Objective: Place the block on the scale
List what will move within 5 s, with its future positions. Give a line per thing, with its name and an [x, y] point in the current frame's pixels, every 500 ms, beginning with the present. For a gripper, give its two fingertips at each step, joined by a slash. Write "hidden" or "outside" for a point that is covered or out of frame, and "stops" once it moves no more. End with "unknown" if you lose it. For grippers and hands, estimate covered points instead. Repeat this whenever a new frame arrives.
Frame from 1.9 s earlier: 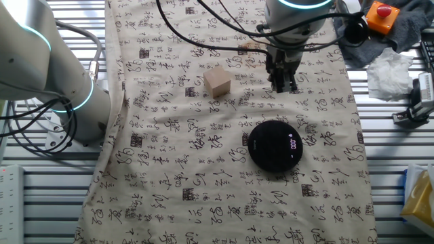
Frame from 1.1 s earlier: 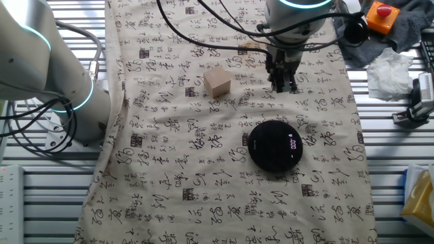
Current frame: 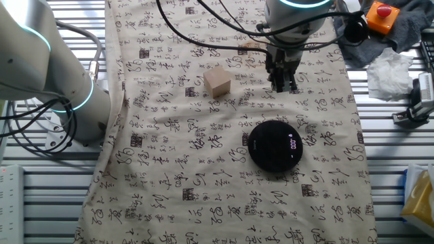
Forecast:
gripper: [275, 88]/[275, 88] [275, 88]/[275, 88] [275, 88]/[275, 88] [274, 87]/[274, 87] [275, 87]/[275, 87] [284, 90]/[284, 90] stops

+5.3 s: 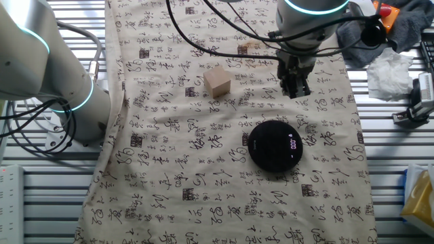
gripper: [285, 93]/[285, 93] [286, 92]/[286, 92] [287, 92]/[287, 92] [288, 79]/[288, 79] [272, 73]/[272, 73] [260, 64]/[260, 64] [251, 63]/[251, 67] [244, 58]/[245, 70] [241, 52]/[243, 70] [242, 55]/[246, 73] [248, 53]/[250, 72]

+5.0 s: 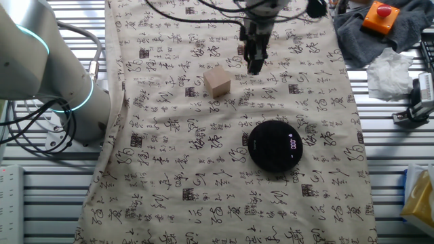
gripper: [249, 53]/[251, 72] [251, 53]/[252, 73] [250, 54]/[250, 74] [248, 54]/[249, 73] [246, 55]/[246, 74] [241, 54]/[243, 77] [236, 57]/[241, 79] [232, 60]/[238, 81] [229, 61]/[237, 82] [226, 63]/[236, 83] [225, 64]/[236, 83]

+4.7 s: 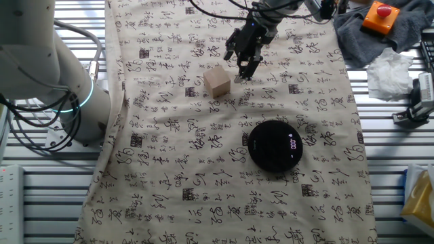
wooden block: [217, 81] [217, 81] [217, 82] [216, 83] [216, 83] [216, 83] [216, 83] [217, 83] [218, 83] [224, 80] [231, 83]
gripper: [226, 63]/[236, 83] [225, 64]/[236, 83] [221, 66]/[233, 84] [218, 71]/[228, 87] [217, 73]/[226, 87] [215, 70]/[227, 88] [215, 71]/[226, 89] [215, 75]/[223, 89] [217, 74]/[224, 88] [221, 70]/[228, 84] [228, 72]/[235, 87]

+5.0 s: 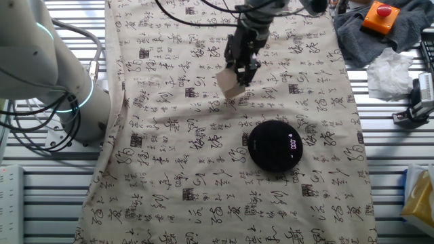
wooden block: [231, 83] [239, 91] [252, 98] [260, 104] [265, 107] stops
gripper: [229, 74]/[237, 89] [237, 81]/[247, 97] [250, 88]/[262, 105] [258, 95]/[272, 111] [260, 98]/[275, 111] stops

